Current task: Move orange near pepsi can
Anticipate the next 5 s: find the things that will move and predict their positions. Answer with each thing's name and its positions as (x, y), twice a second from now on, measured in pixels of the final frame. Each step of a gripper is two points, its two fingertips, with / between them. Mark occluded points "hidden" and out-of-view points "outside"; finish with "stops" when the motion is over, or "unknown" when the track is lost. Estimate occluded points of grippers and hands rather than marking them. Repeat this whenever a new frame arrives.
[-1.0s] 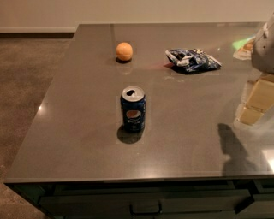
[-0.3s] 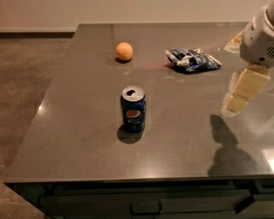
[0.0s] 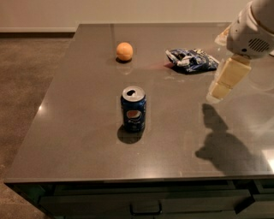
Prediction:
robot gripper: (211, 100)/(216, 41) (192, 83)/(205, 33) (170, 70)/(192, 29) (152, 68)/(176, 31) (133, 66)/(160, 33) (118, 64)/(146, 35) (113, 64)/(140, 38) (109, 62)/(137, 40) (106, 61)/(135, 41) (111, 58)/(128, 47) (116, 56)/(128, 48)

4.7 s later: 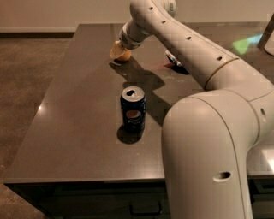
orange: (123, 53) (127, 52) (132, 51) (141, 57) (150, 64) (158, 73) (158, 89) (154, 101) (152, 108) stops
robot gripper: (113, 57)/(125, 49) (118, 56)/(130, 48) (123, 55)/(134, 47) (134, 63)/(142, 52) (145, 72)/(150, 57) (153, 83)/(156, 64) (155, 101)/(154, 79) (152, 113)/(149, 91) (150, 120)/(146, 98) (150, 122)/(145, 100) (152, 121)/(147, 100)

